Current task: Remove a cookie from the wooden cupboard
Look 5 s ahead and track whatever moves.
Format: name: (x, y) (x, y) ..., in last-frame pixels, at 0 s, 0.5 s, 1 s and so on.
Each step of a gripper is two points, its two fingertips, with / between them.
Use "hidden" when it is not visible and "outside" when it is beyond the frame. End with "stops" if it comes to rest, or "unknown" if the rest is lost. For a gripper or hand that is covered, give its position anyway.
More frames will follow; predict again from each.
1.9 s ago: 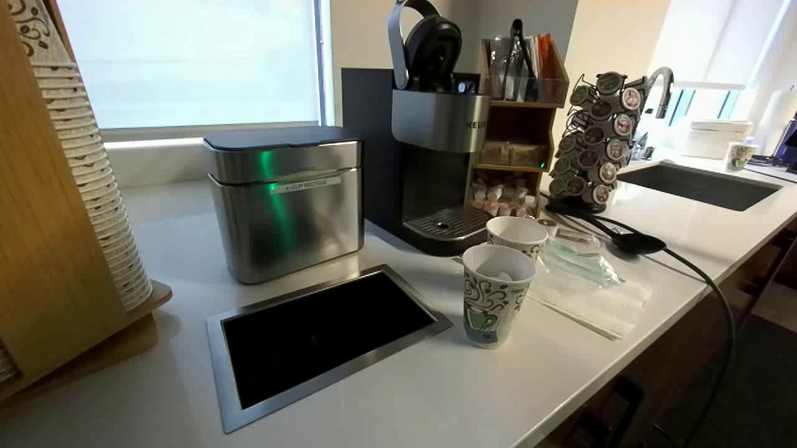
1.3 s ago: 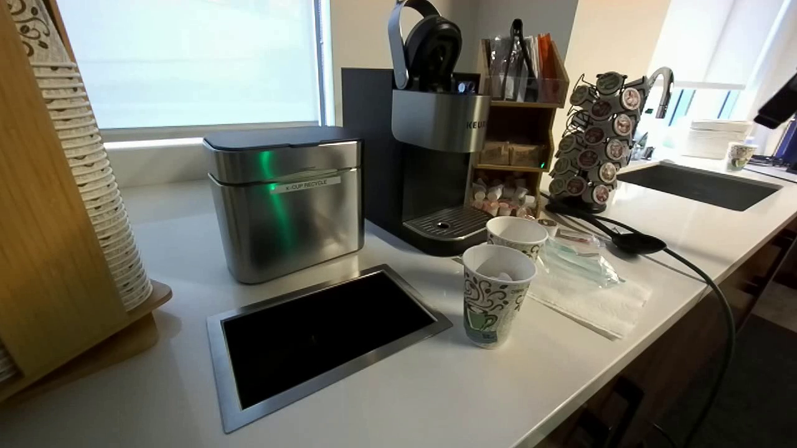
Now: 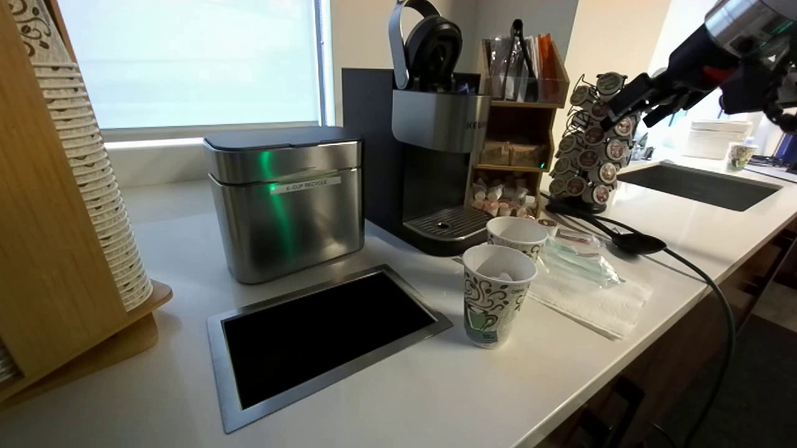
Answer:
brown cookie packet: (523, 153) (523, 153) (523, 153) (523, 153) (523, 153) (523, 153) (523, 153) (523, 153) hidden hidden (542, 154)
gripper: (643, 124)/(604, 129) (663, 122)/(619, 130) (649, 150)/(601, 158) (643, 153)/(592, 157) (616, 153)/(568, 154) (599, 152)/(554, 153) (595, 156)/(551, 158) (574, 157)/(532, 160) (568, 157)/(528, 162) (574, 156)/(534, 163) (588, 157)/(547, 164)

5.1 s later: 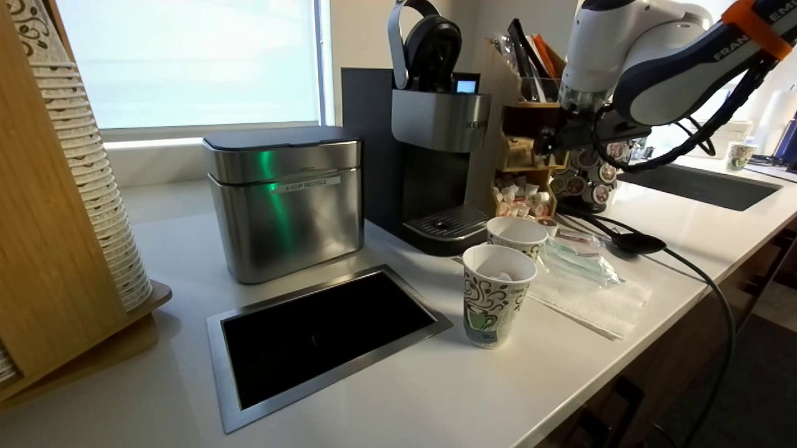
gripper: (588, 155)/(547, 163) (599, 153)/(560, 157) (602, 148)/(564, 149) (577, 139)/(539, 135) (559, 143)/(524, 141) (558, 130)/(525, 132) (554, 134)/(523, 140) (553, 138)/(522, 141) (544, 143)/(516, 144) (533, 146)/(514, 147) (524, 150)/(519, 150)

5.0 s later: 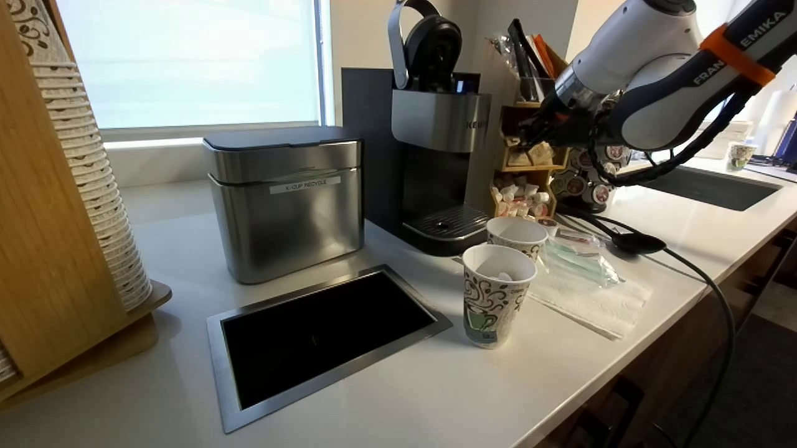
gripper: (524, 150)/(519, 150) (528, 143)/(527, 143) (538, 140)/(527, 140) (547, 141)/(517, 138) (549, 131)/(516, 131) (543, 138)/(511, 141) (541, 142)/(521, 146) (533, 146)/(533, 146) (535, 140)/(534, 141) (551, 137)/(530, 140) (557, 130)/(525, 133)

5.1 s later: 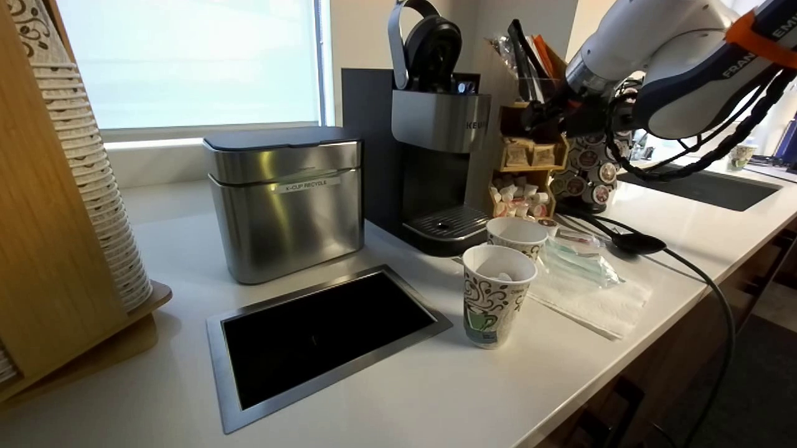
brown cookie packet: (542, 154) (542, 154) (542, 154) (542, 154) (542, 154) (542, 154) (542, 151) (543, 144) (550, 143) (559, 146) (570, 164)
gripper: (557, 131)/(526, 135) (560, 139)/(530, 144) (559, 142)/(527, 147) (551, 135)/(518, 140) (550, 142)/(524, 147) (542, 146)/(532, 148) (538, 142)/(537, 142) (542, 131)/(541, 131) (551, 134)/(550, 134) (567, 130)/(567, 130) (574, 153)/(573, 153)

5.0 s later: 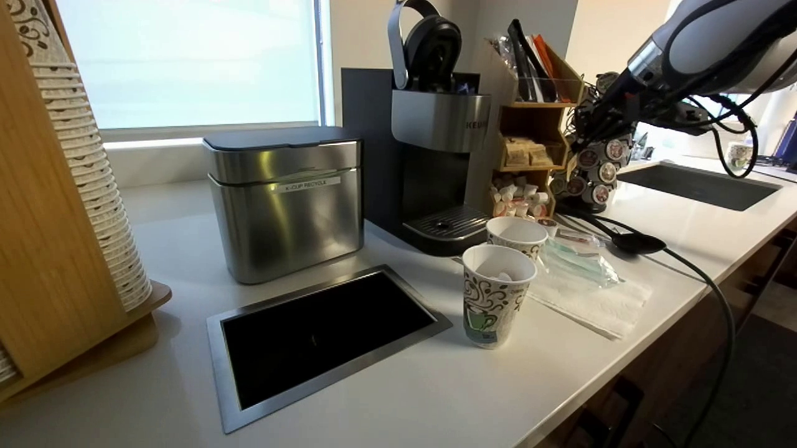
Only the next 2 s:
brown cookie packet: (570, 164) (593, 182) (655, 201) (656, 231) (656, 286)
gripper: (574, 153)/(573, 153) (590, 169)/(589, 169) (652, 186)/(652, 186) (646, 202)/(646, 202) (655, 215)/(637, 219)

